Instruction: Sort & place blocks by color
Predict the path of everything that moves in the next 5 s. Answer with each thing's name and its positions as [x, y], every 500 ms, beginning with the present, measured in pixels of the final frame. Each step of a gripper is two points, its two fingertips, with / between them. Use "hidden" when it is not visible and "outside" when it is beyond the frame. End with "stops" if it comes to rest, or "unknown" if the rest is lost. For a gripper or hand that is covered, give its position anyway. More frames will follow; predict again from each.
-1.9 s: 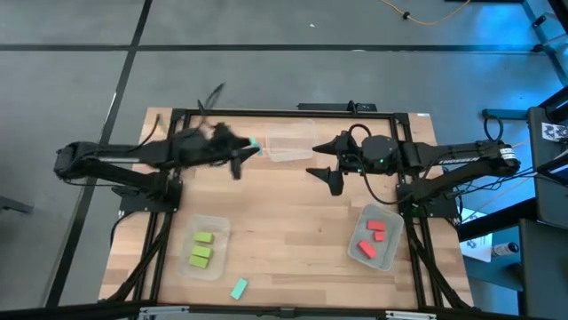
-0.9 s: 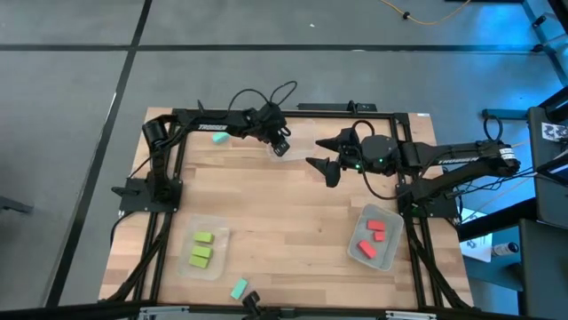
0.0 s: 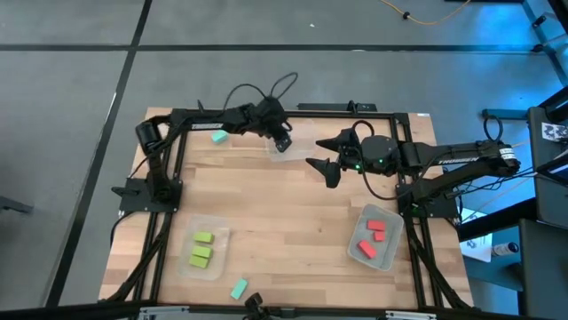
teal block: [220, 136] [220, 136] [220, 136] [220, 136] [220, 136] [220, 136] [220, 136] [220, 136] [226, 134] [244, 128] [257, 154]
robot's left gripper: [285, 131]/[289, 137] [280, 122]/[282, 131] [254, 151]/[253, 162] [252, 151]/[251, 162] [238, 122]/[244, 128] [220, 128]/[228, 135] [216, 132]/[225, 140] [217, 137]/[226, 145] [218, 140]/[221, 144] [241, 128]/[245, 132] [261, 153]/[262, 160]
robot's right gripper: [307, 160]/[316, 144] [308, 163]/[315, 143] [307, 172]/[307, 150] [307, 172]/[307, 150] [307, 172]/[307, 150] [308, 174]/[308, 154] [307, 172]/[308, 153] [307, 171]/[309, 152] [307, 170]/[309, 152] [306, 166]/[309, 147] [300, 170]/[301, 149]

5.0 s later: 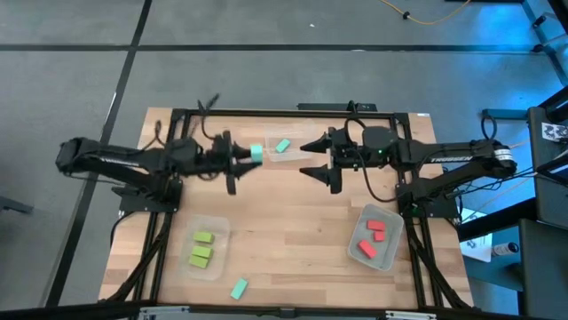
teal block: [257, 154] [262, 161] [265, 165] [268, 167] [280, 172] [287, 174] [287, 173] [292, 172] [295, 167] stops
robot's left gripper: [261, 153]/[262, 160] [269, 164]/[270, 172] [269, 164]/[271, 172] [270, 168]/[271, 176] [288, 173]/[288, 181] [290, 173]/[290, 181] [290, 172]/[290, 180] [285, 164]/[285, 178] [251, 145]/[252, 160] [245, 139]/[246, 155] [244, 138]/[245, 153]
robot's right gripper: [300, 170]/[301, 149] [299, 174]/[298, 153] [299, 174]/[298, 154] [299, 174]/[298, 154] [291, 184]/[289, 165] [286, 184]/[283, 165] [284, 178]/[283, 169] [289, 176]/[288, 168] [293, 168]/[293, 160] stops

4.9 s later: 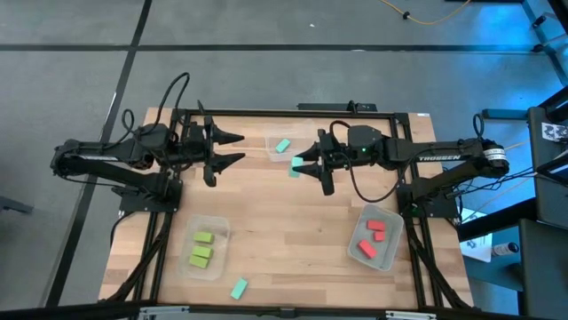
teal block: [296, 167] [296, 168] [296, 149] [290, 136] [290, 139] [290, 142] stops
robot's left gripper: [244, 138]/[245, 153] [244, 138]/[245, 153] [244, 140]/[244, 155] [242, 138]/[244, 152] [241, 136]/[242, 150] [241, 136]/[242, 149] [242, 136]/[243, 150] [244, 147]/[242, 160] [244, 146]/[242, 159] [244, 146]/[242, 160] [255, 180]/[257, 192]
robot's right gripper: [294, 168]/[293, 160] [294, 169]/[294, 161] [293, 153]/[295, 145] [285, 137]/[290, 131] [288, 143]/[294, 139] [287, 137]/[294, 132] [290, 135]/[298, 125] [318, 169]/[315, 156] [323, 171]/[320, 154] stops

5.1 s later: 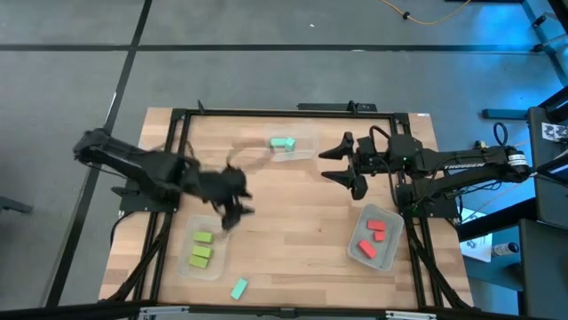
teal block: [239, 288] hidden hidden hidden hidden hidden hidden hidden [259, 239] [265, 193] [270, 181]
robot's left gripper: [253, 195]/[255, 208] [253, 277]/[258, 292] [244, 287]/[254, 298] [240, 286]/[251, 295] [239, 282]/[251, 290] [236, 283]/[248, 290] [234, 282]/[245, 289] [241, 281]/[247, 286] [259, 231]/[264, 238] [273, 191]/[276, 197] [282, 160]/[282, 167]

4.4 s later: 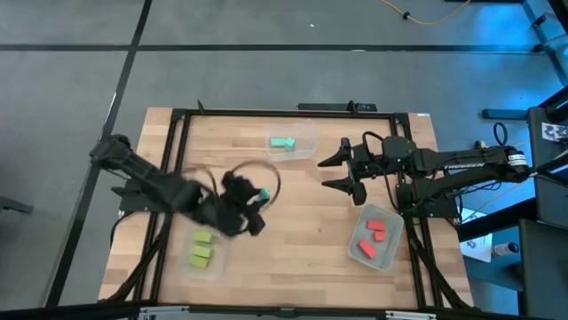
teal block: [264, 196] [269, 183] [275, 171] [284, 164] [295, 168] [296, 172] [297, 174] [297, 169] stops
robot's left gripper: [263, 192]/[267, 199] [284, 162]/[284, 168] [281, 159]/[280, 166] [285, 159]/[285, 165] [299, 164]/[299, 171] [299, 169]/[299, 176] [299, 171]/[300, 178] [299, 166]/[300, 172] [299, 158]/[300, 165] [299, 166]/[299, 172] [299, 163]/[299, 170]
robot's right gripper: [322, 183]/[318, 166] [321, 181]/[318, 163] [321, 181]/[318, 163] [313, 180]/[311, 164] [292, 183]/[291, 167] [294, 186]/[291, 169] [294, 185]/[291, 168] [293, 182]/[292, 168] [293, 184]/[292, 170] [293, 181]/[292, 169] [293, 178]/[292, 170]

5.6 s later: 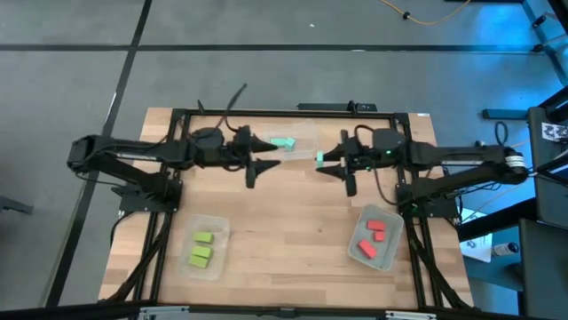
teal block: [319, 161] [328, 159] [337, 156] [320, 147] [303, 138] stops
robot's left gripper: [280, 151]/[282, 164] [266, 149]/[267, 162] [265, 148]/[267, 161] [264, 142]/[265, 155] [264, 141]/[265, 154] [264, 140]/[265, 153] [264, 140]/[265, 153] [265, 144]/[265, 157] stops
robot's right gripper: [315, 170]/[315, 162] [332, 163]/[332, 156] [332, 163]/[332, 156] [301, 145]/[304, 140] [300, 140]/[305, 137] [300, 139]/[305, 137] [297, 137]/[310, 131] [310, 142]/[319, 130] [328, 168]/[324, 150] stops

